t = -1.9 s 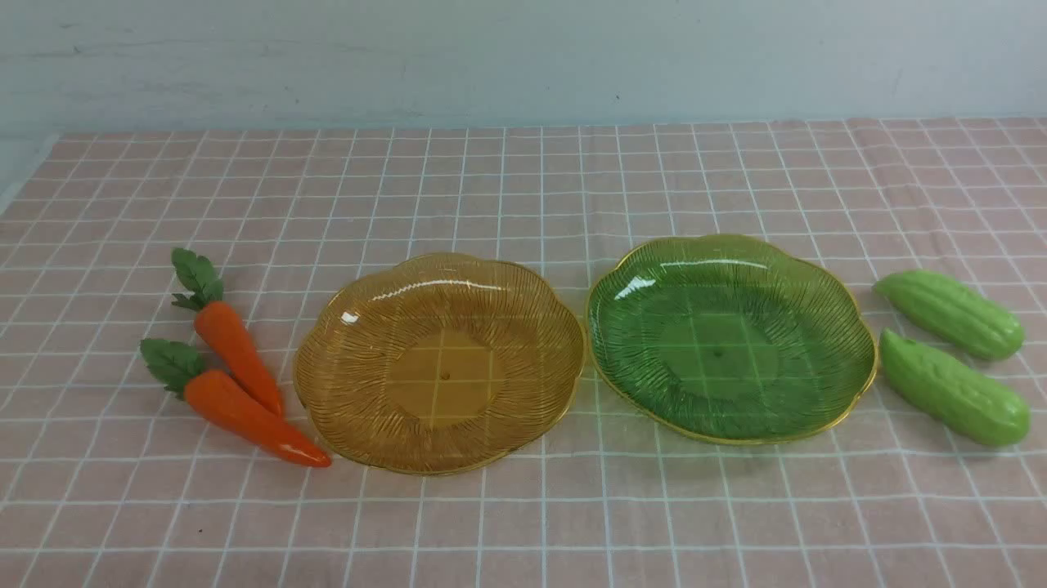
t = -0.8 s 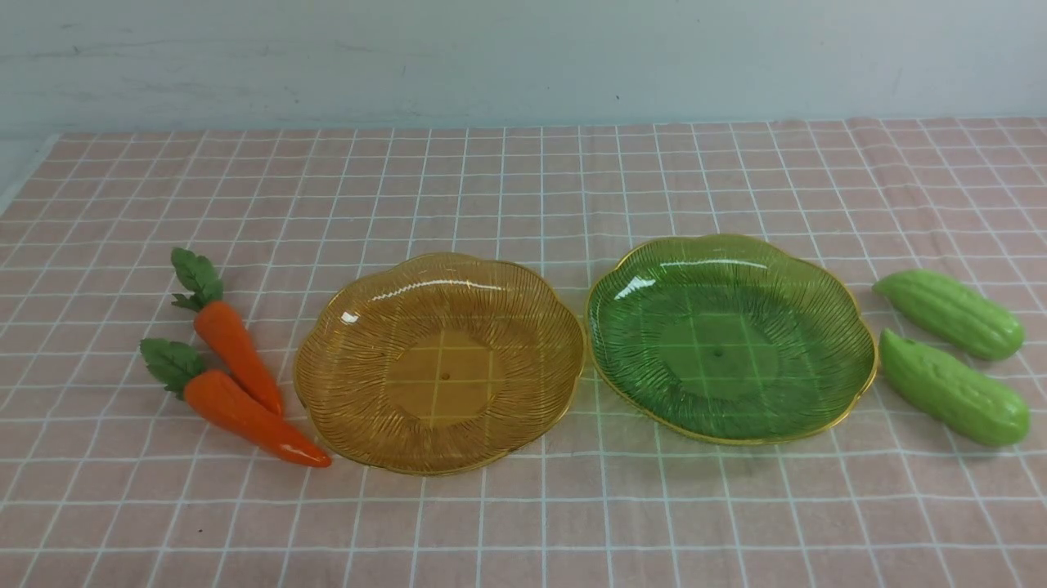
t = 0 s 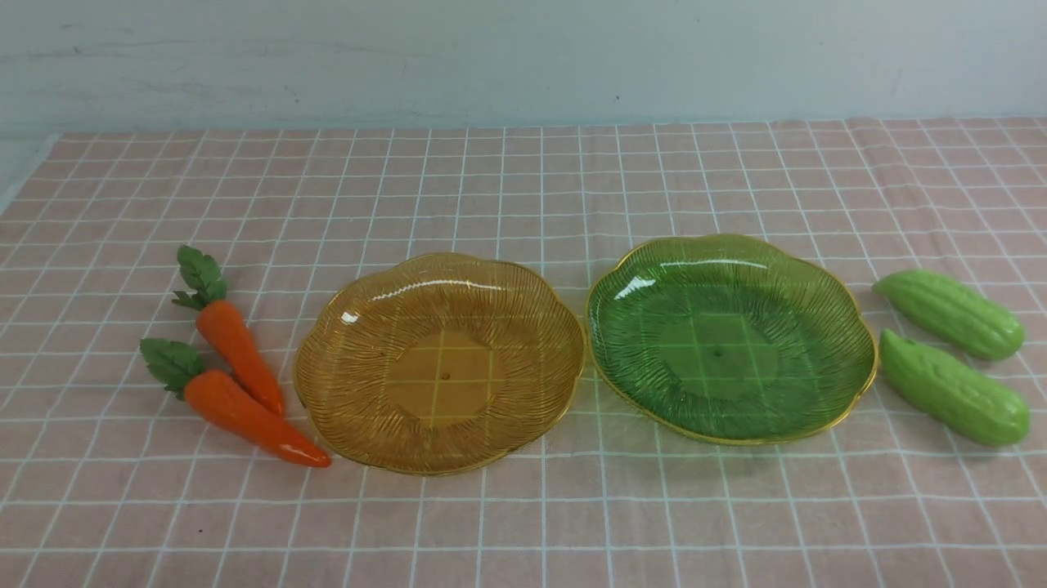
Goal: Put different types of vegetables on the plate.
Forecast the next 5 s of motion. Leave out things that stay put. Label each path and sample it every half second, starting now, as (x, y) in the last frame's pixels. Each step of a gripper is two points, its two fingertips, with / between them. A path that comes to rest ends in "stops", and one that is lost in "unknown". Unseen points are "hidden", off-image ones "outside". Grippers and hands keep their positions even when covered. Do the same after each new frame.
green bitter gourd: (954, 390) (954, 390) (954, 390) (954, 387) (955, 384) (966, 393) (995, 405) (995, 405) (964, 333) (721, 348) (701, 338)
robot's left gripper: outside (173, 543)/(173, 543) (232, 579)/(239, 577) (221, 581)/(246, 575) stops
robot's right gripper: outside outside (1023, 389)/outside (936, 380)/(1017, 362) (931, 390)/(985, 375) (948, 395)/(989, 382) (1013, 316)/(1014, 316) (951, 408)/(1020, 396) (941, 365)/(996, 360) (693, 333)/(738, 327) (894, 305)/(971, 267)

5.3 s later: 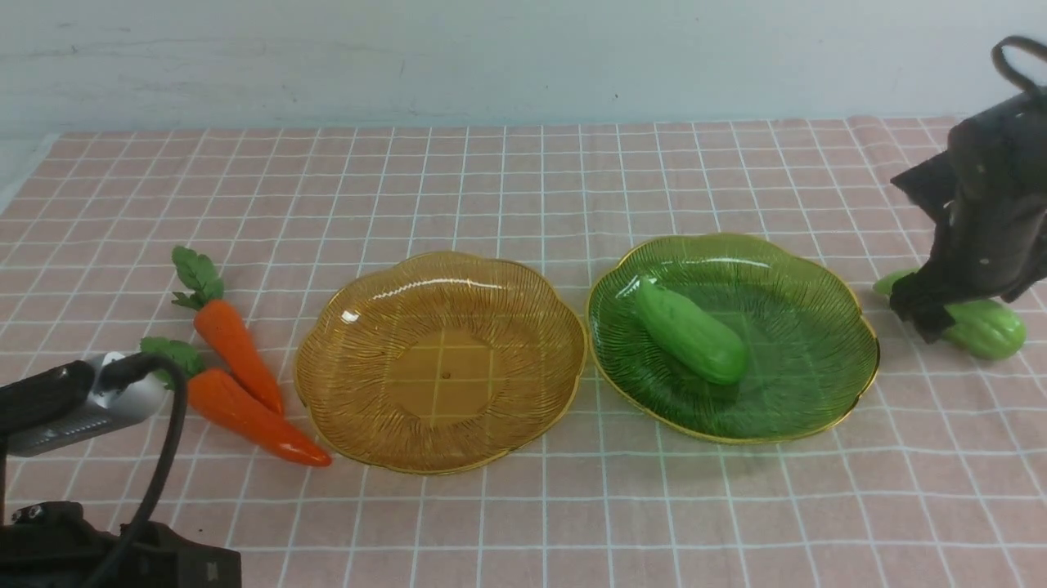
orange carrot with small leaves: (237, 408) (237, 408) (237, 408) (237, 408) (232, 408) (218, 408) (204, 408) (281, 390) (363, 370) (376, 369) (376, 369)
orange carrot with broad leaves: (227, 333) (227, 333) (227, 333) (227, 333) (228, 338) (230, 349) (232, 360) (227, 363) (221, 363) (221, 355) (228, 305)
green bitter gourd: (952, 314) (926, 266) (802, 269) (763, 343) (769, 348) stops
robot's left gripper: (221, 578)/(247, 571) (215, 568)/(242, 560) (128, 540)/(197, 509) (213, 460)/(257, 419) (221, 437)/(260, 395) (218, 448)/(241, 431) (328, 342)/(359, 329) (226, 309)/(299, 285) (222, 383)/(274, 364) (223, 328)/(247, 320) (401, 281)/(427, 277)
robot's right gripper: (924, 340)/(994, 303) (858, 258)/(905, 255) (754, 301)/(829, 298) (823, 305)/(907, 304) (822, 308)/(902, 307) (821, 307)/(900, 307) (821, 308)/(900, 307) (821, 308)/(899, 306) (821, 309)/(899, 306) (821, 309)/(899, 306) (908, 314)/(913, 314)

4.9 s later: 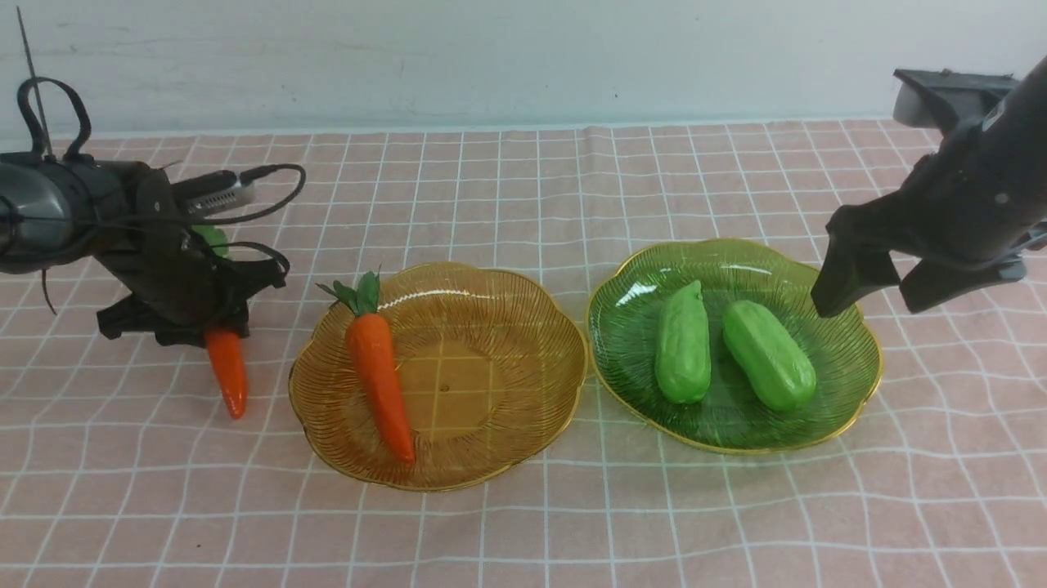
orange carrot with broad leaves: (221, 327) (257, 217) (351, 278) (444, 339) (463, 351) stops
robot's left gripper: (323, 249)/(350, 243) (449, 331)/(494, 326) (446, 196)/(446, 196) (444, 198)/(444, 198) (442, 190)/(442, 190) (422, 137)/(422, 137) (340, 177)/(340, 177) (103, 402)/(103, 402) outside outside (88, 586)/(88, 586)
robot's right gripper: (868, 304)/(893, 302) outside outside outside outside outside outside stops

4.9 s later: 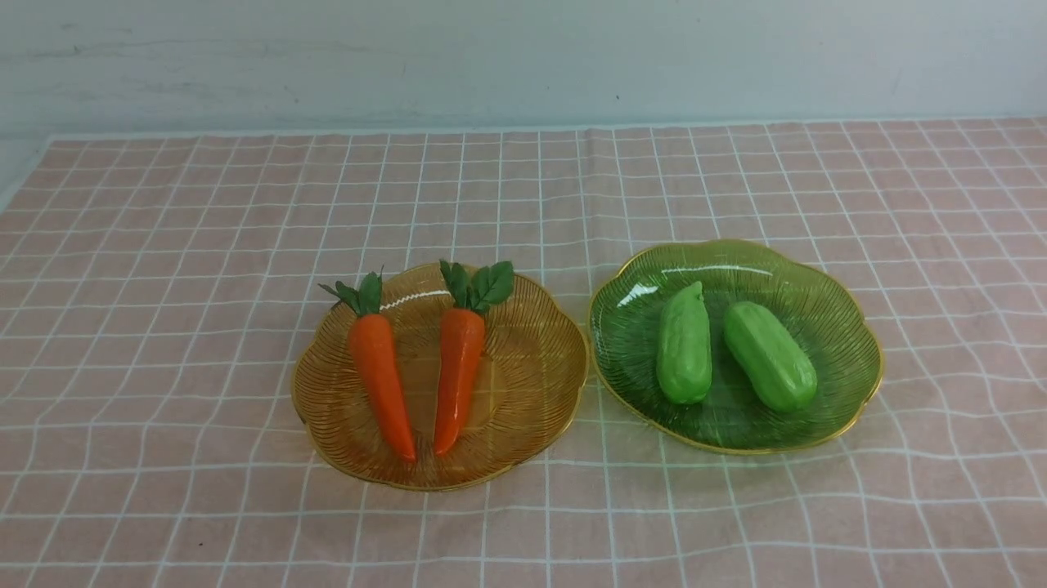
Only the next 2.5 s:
robot's left gripper: (63, 569)/(63, 569) outside stops

